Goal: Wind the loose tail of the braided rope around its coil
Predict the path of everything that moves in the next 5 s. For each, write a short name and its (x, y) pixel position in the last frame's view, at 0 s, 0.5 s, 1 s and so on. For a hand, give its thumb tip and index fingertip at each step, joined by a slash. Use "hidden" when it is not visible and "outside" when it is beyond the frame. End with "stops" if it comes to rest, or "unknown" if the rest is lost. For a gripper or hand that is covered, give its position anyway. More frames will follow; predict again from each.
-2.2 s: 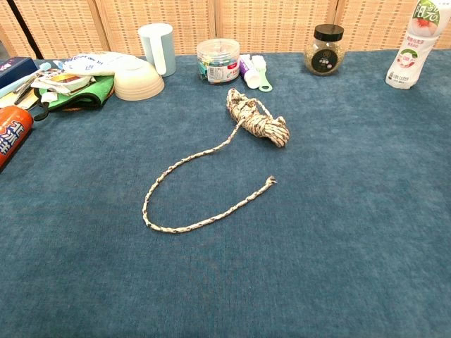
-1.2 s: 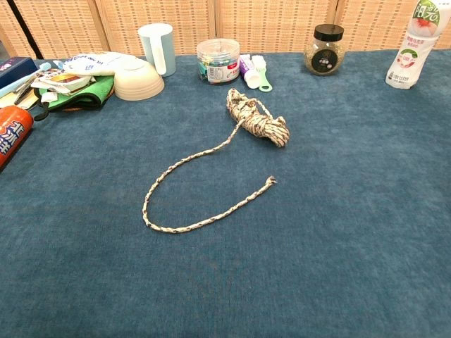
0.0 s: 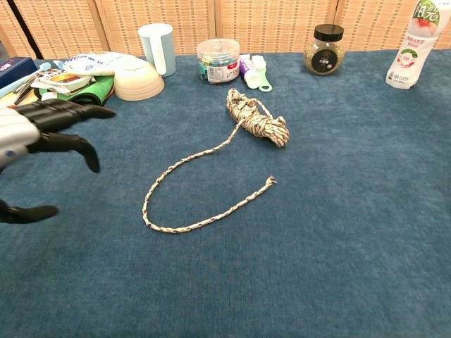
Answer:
braided rope coil: (237, 142) (237, 142) (237, 142) (237, 142) (237, 142) (236, 140) (233, 136) (221, 119) (207, 104) (202, 108) (202, 109)
left robot hand: (56, 210)/(96, 170) (113, 217)/(140, 198) (130, 225)/(154, 210) (138, 229)/(159, 215) (144, 228)/(155, 221) (142, 217)/(148, 217) (126, 179)/(132, 181) (88, 93)/(96, 95) (60, 17)/(69, 21) (63, 0)/(73, 0) (69, 0)/(79, 0)
right robot hand: outside outside outside outside outside outside outside outside (379, 135)/(354, 43) (292, 141)/(276, 68) (254, 153)/(248, 90)

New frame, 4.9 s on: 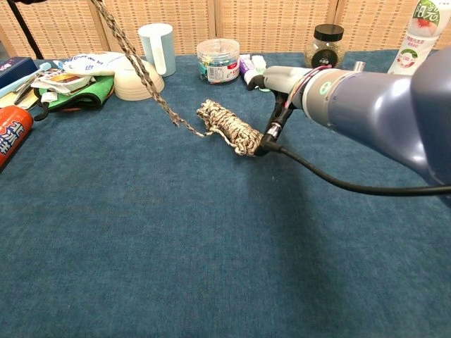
braided rope coil: (202, 109) (202, 110) (202, 109) (203, 111) (203, 112) (195, 121) (175, 141) (161, 143) (153, 120) (151, 77) (171, 49)
left robot hand: (67, 0)/(78, 0) (74, 0)/(85, 0) (71, 0)/(81, 0) (69, 0)/(79, 0) (83, 0)/(93, 0) (120, 0)/(129, 0) (149, 0)/(159, 0) (146, 0)/(155, 0) (128, 7)/(135, 8) (121, 34)/(127, 35) (128, 55)/(134, 56)
right robot hand: (256, 152)/(249, 88) (246, 155)/(244, 95) (240, 154)/(240, 101) (238, 145)/(238, 119) (233, 135)/(231, 118) (214, 143)/(210, 126) (190, 163)/(182, 145) (177, 162)/(168, 143) (171, 134)/(163, 115) (166, 82)/(164, 64) (179, 45)/(186, 30)

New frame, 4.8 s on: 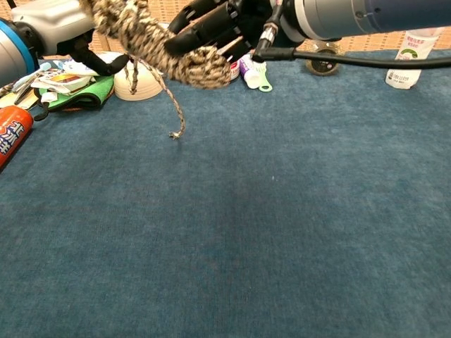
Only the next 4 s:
braided rope coil: (159, 51) (189, 48) (204, 63) (196, 97) (177, 124) (146, 109) (145, 63) (172, 41) (188, 47)
left robot hand: (128, 58)/(134, 58) (128, 51)/(134, 53) (141, 20)/(148, 24) (154, 1)/(161, 3) (154, 4)/(161, 6) (153, 26)/(158, 28) (142, 57)/(148, 58) (134, 73)/(140, 76) (134, 73)/(143, 73)
right robot hand: (166, 46)/(171, 31) (200, 43)/(207, 28) (215, 68)/(221, 52) (209, 111)/(210, 94) (192, 140)/(188, 122) (162, 125)/(160, 104) (157, 71)/(160, 53) (180, 44)/(185, 28) (196, 50)/(202, 35)

